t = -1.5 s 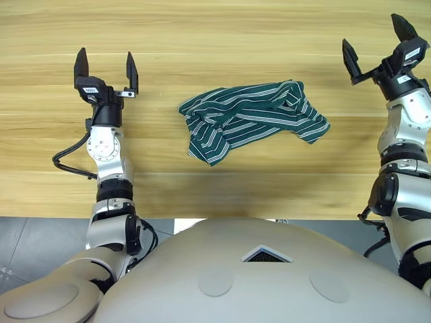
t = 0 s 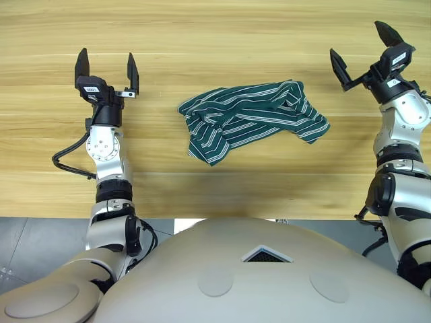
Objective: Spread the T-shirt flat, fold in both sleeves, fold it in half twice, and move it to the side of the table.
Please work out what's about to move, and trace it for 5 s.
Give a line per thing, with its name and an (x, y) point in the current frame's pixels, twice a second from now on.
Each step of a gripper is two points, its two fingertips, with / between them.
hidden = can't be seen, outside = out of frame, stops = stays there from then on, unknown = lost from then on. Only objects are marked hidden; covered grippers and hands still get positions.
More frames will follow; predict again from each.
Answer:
green striped T-shirt: (249, 118) (249, 118) (249, 118) (249, 118) (246, 118) (230, 121) (227, 122) (227, 122) (230, 117) (232, 99) (232, 62)
left gripper: (85, 48)/(131, 52) (122, 71)/(162, 80) (160, 94)/(193, 107) (177, 107)/(198, 117) (175, 111)/(182, 115) (145, 108)/(150, 112) (142, 111)/(147, 114) (143, 112)/(148, 115) (139, 106)/(144, 109) (127, 81)/(133, 85) outside
right gripper: (331, 48)/(375, 22) (322, 61)/(363, 30) (312, 74)/(352, 38) (304, 84)/(342, 45) (295, 96)/(329, 56) (282, 120)/(300, 89) (277, 111)/(286, 96) (277, 102)/(282, 96) (305, 84)/(308, 77) (335, 49)/(336, 40) outside

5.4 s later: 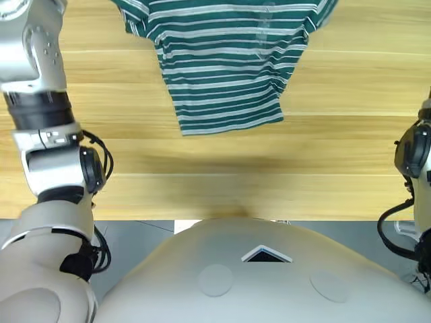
green striped T-shirt: (227, 47) hidden (224, 9) (234, 11) (246, 75) (237, 121) (238, 129) (238, 130) (236, 126) stops
left gripper: outside outside outside outside (156, 117)/(157, 122) (166, 179)/(165, 185) (135, 149)/(143, 174) (110, 135)/(127, 136) (134, 140)/(149, 140) (141, 139)/(149, 140) (156, 140)/(161, 143)
right gripper: outside outside outside outside (376, 81)/(376, 76) (345, 159)/(346, 151) (332, 114)/(340, 88) (228, 91)/(234, 73) (224, 86)/(231, 67) (223, 85)/(231, 66) (239, 85)/(251, 63)

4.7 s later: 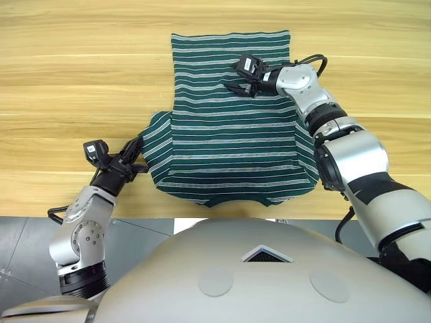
left gripper: (139, 137)/(143, 139) (168, 142)/(173, 146) (196, 147)/(204, 153) (204, 150)/(215, 158) (192, 153)/(206, 165) (195, 160)/(208, 171) (198, 160)/(213, 171) (202, 160)/(217, 170) (203, 145)/(219, 158) (135, 149)/(150, 167) (157, 155)/(161, 176)
right gripper: (224, 85)/(232, 66) (249, 85)/(264, 61) (274, 86)/(295, 56) (301, 107)/(326, 85) (319, 142)/(339, 136) (314, 149)/(324, 145) (294, 153)/(301, 148) (273, 157)/(278, 152) (266, 165)/(272, 148) (314, 153)/(321, 122) (313, 163)/(312, 131)

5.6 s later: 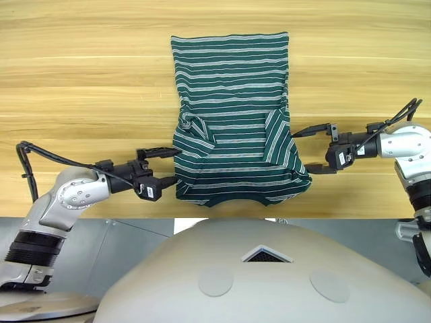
green striped T-shirt: (235, 120) (236, 120) (237, 123) (245, 126) (246, 112) (244, 85) (243, 85) (241, 83) (241, 83) (244, 85) (249, 86)
left gripper: (182, 151)/(181, 179) (194, 157)/(189, 178) (192, 174)/(190, 182) (179, 166)/(178, 175) (187, 124)/(188, 130) (181, 64)/(188, 68) (165, 57)/(181, 62) (170, 66)/(189, 76) (227, 92)/(242, 109) (233, 97)/(248, 114) (234, 107)/(250, 123)
right gripper: (300, 168)/(291, 137) (295, 166)/(284, 151) (300, 167)/(291, 161) (327, 168)/(321, 158) (317, 123)/(313, 114) (304, 68)/(308, 57) (305, 67)/(318, 43) (297, 69)/(310, 39) (265, 94)/(265, 77) (271, 64)/(272, 58) (282, 38)/(283, 30)

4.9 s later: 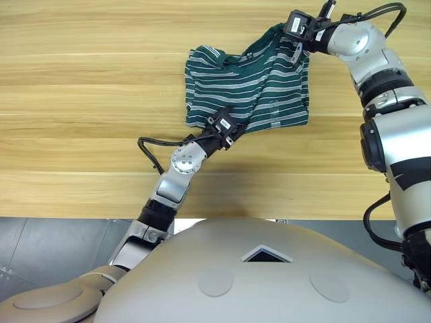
green striped T-shirt: (248, 85) (250, 87) (251, 83) (252, 90) (256, 106) (260, 122) (261, 132) (261, 132) (261, 131) (259, 132) (257, 132)
left gripper: (233, 106)/(249, 122) (198, 75)/(218, 83) (134, 22)/(161, 19) (128, 37)/(152, 38) (142, 76)/(159, 85) (156, 114)/(166, 132) (182, 141)/(184, 166) (213, 151)/(209, 173) (226, 160)/(220, 173) (232, 167)/(225, 174) (223, 154)/(218, 162)
right gripper: (281, 37)/(282, 28) (274, 52)/(279, 33) (239, 78)/(251, 47) (223, 101)/(235, 78) (259, 129)/(264, 103) (294, 158)/(293, 128) (312, 175)/(306, 144) (305, 175)/(297, 149) (301, 172)/(293, 157) (299, 170)/(291, 161) (304, 166)/(298, 156)

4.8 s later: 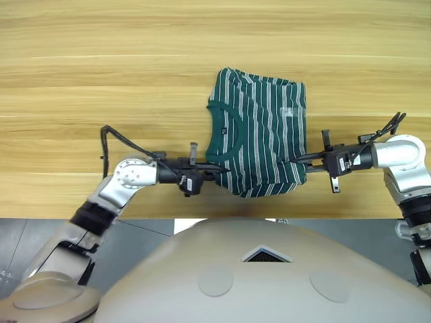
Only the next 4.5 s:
green striped T-shirt: (257, 133) (256, 129) (254, 120) (253, 110) (261, 102) (307, 97) (353, 92) (384, 89) (385, 86) (387, 85)
left gripper: (230, 170)/(223, 176) (211, 129)/(211, 140) (211, 107)/(216, 117) (210, 85)/(222, 95) (204, 64)/(223, 75) (179, 49)/(207, 63) (153, 35)/(192, 52) (132, 28)/(179, 47) (111, 41)/(159, 52) (98, 48)/(147, 56)
right gripper: (299, 170)/(291, 161) (312, 160)/(308, 149) (309, 139)/(310, 120) (307, 118)/(313, 91) (308, 99)/(320, 69) (328, 90)/(346, 72) (347, 81)/(371, 76) (356, 73)/(385, 74) (337, 53)/(368, 49) (325, 42)/(358, 34)

